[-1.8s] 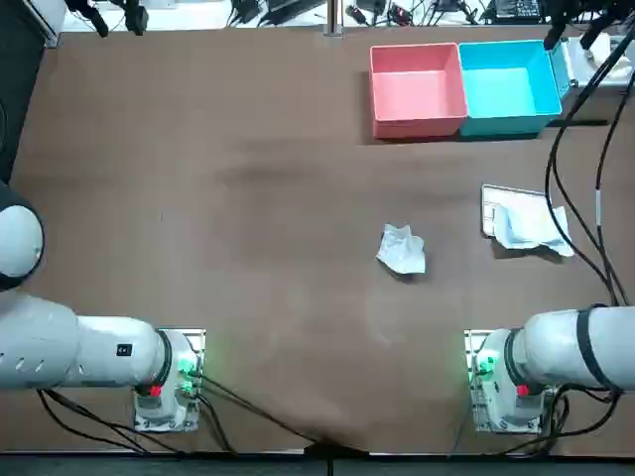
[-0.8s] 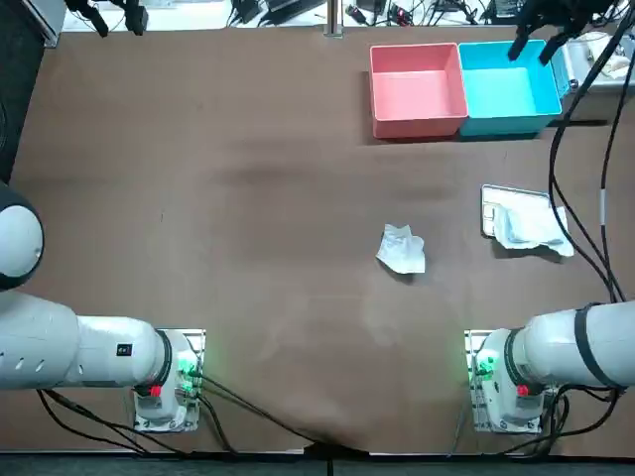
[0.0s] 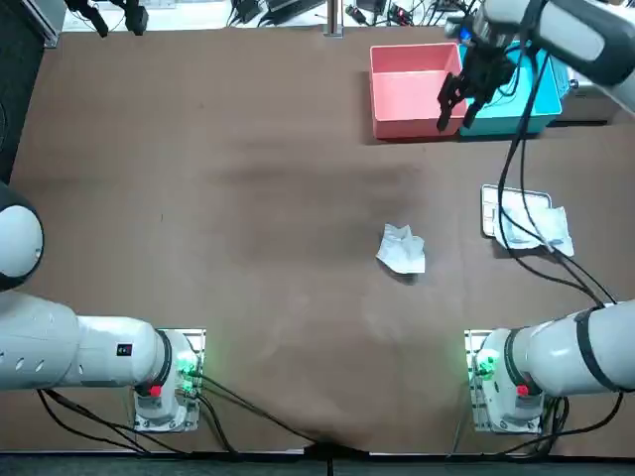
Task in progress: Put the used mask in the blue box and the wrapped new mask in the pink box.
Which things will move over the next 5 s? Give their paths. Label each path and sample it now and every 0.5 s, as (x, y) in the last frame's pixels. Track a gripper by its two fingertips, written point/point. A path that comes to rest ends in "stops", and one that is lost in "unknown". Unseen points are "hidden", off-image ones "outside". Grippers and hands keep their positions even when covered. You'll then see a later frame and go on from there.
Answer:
crumpled used mask: (402, 250) (402, 250) (402, 250) (402, 250) (402, 250) (402, 250) (402, 249) (404, 244) (409, 213) (420, 164) (446, 115)
right gripper: (440, 130)/(466, 127) (428, 176)/(451, 169) (417, 215)/(438, 205) (413, 236)/(432, 224) (411, 244)/(430, 232) (411, 248)/(427, 238) (414, 248)/(422, 243) (416, 241)/(420, 238) (423, 210)/(427, 207) (436, 161)/(440, 159) (462, 115)/(466, 114)

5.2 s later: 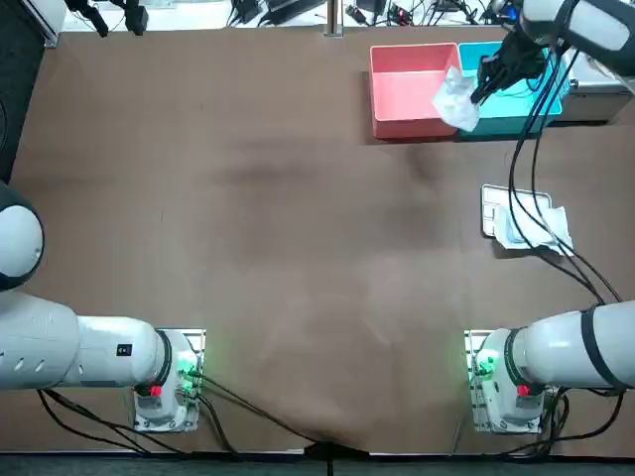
crumpled used mask: (456, 100) (481, 80) (504, 73) (501, 81) (498, 90) stops
right gripper: (473, 101)/(477, 100) (497, 83)/(501, 83) (519, 75)/(523, 76) (516, 80)/(521, 82) (511, 81)/(525, 84) (512, 73)/(537, 74) (514, 70)/(540, 71) (518, 89)/(544, 89) (515, 126)/(542, 125) (504, 168)/(533, 165) (497, 199)/(526, 194)

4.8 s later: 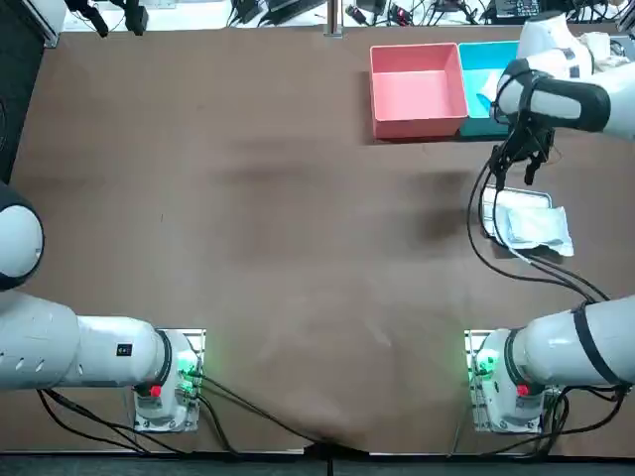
plastic-wrapped new mask: (532, 228) (532, 228) (532, 228) (532, 228) (534, 228) (536, 227) (539, 215) (534, 186) (521, 133) (504, 84) (475, 64)
right gripper: (499, 189)/(528, 184) (495, 208)/(524, 203) (497, 220)/(525, 215) (495, 228)/(522, 223) (500, 232)/(521, 228) (508, 236)/(519, 233) (526, 211)/(534, 210) (534, 174)/(541, 172) (527, 121)/(534, 119) (512, 73)/(518, 72) (483, 53)/(488, 54)

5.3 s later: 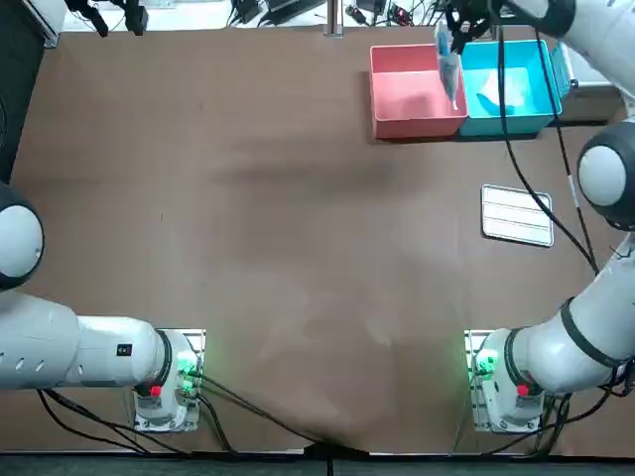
plastic-wrapped new mask: (447, 61) (429, 77) (424, 86) (423, 94) (421, 97) stops
right gripper: (453, 52)/(459, 54) (435, 68)/(441, 70) (424, 75)/(437, 78) (415, 80)/(436, 85) (427, 67)/(451, 71) (443, 49)/(470, 54) (462, 38)/(492, 41) (491, 38)/(523, 38) (517, 37)/(550, 35) (525, 36)/(559, 33) (535, 38)/(571, 36)

